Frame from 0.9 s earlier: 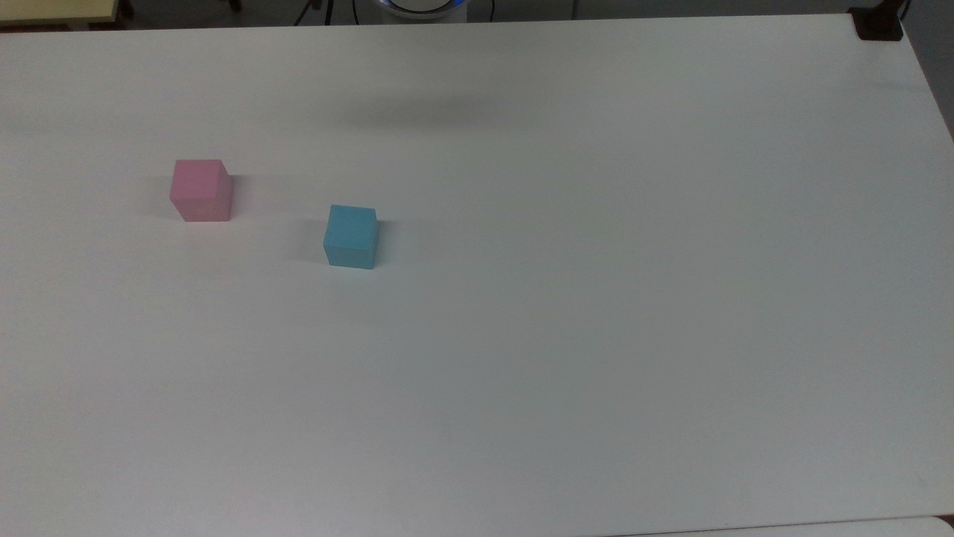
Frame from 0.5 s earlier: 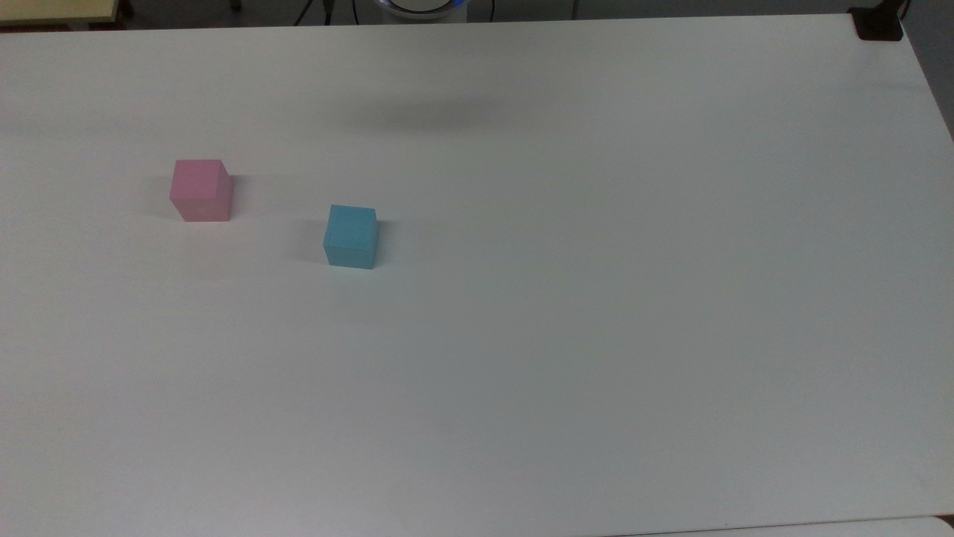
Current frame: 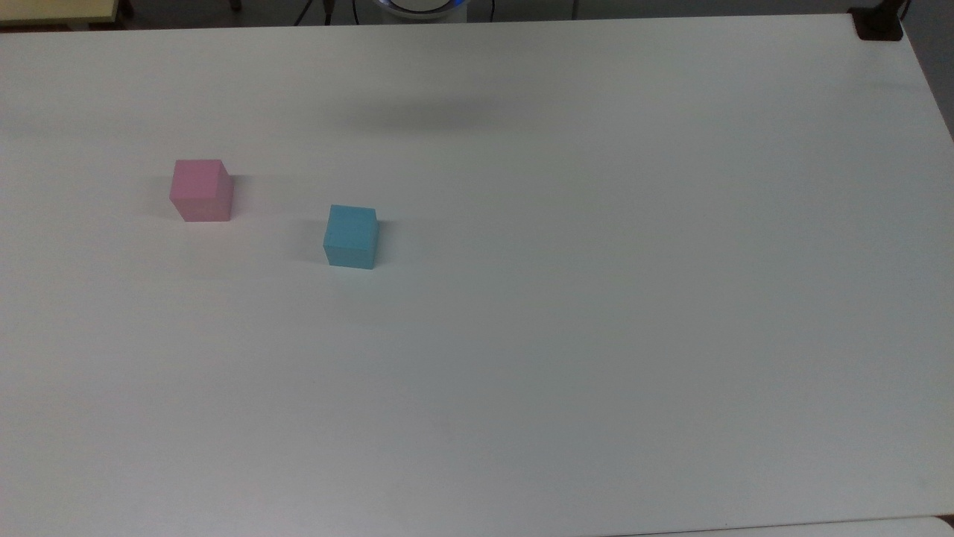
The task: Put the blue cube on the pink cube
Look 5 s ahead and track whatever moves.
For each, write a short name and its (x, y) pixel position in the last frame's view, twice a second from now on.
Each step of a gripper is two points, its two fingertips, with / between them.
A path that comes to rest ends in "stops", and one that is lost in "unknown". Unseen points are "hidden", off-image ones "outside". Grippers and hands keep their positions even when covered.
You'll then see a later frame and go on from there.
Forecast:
blue cube: (350, 237) (350, 237) (350, 237) (350, 237) (350, 237) (350, 237) (350, 237) (346, 236) (300, 196) (235, 150) (204, 152)
gripper: outside/(331, 7) outside/(332, 10) (243, 2)/(333, 13) (239, 31)/(327, 37) (268, 135)/(345, 138) (303, 203)/(374, 210) (321, 229)/(389, 239) (331, 243)/(377, 250) (287, 204)/(331, 210) (199, 124)/(247, 127) (183, 148)/(229, 152)

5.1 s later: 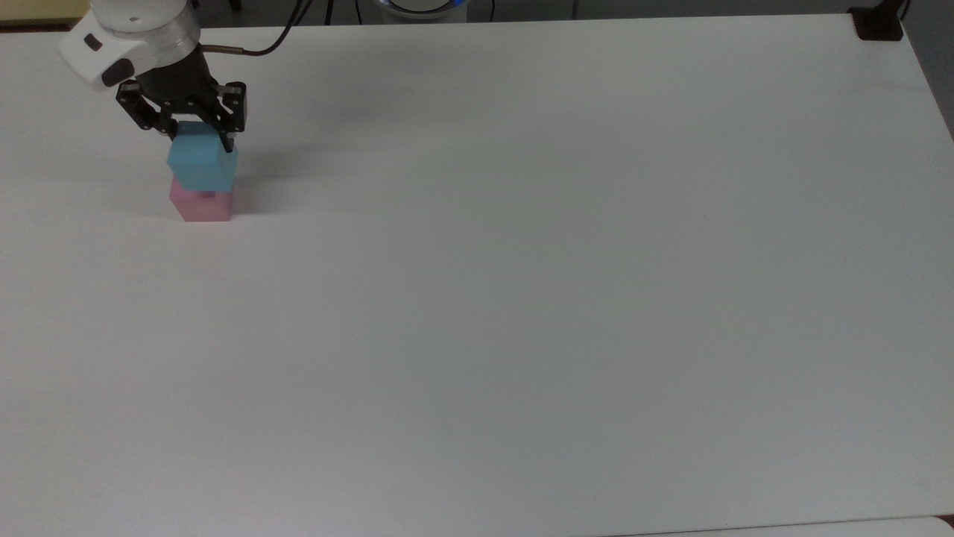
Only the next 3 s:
blue cube: (203, 157) (175, 156) (179, 166) stops
gripper: (179, 148)/(225, 153) (154, 146)/(197, 153) (158, 157)/(201, 164) (136, 142)/(204, 158) (138, 20)/(207, 50) outside outside

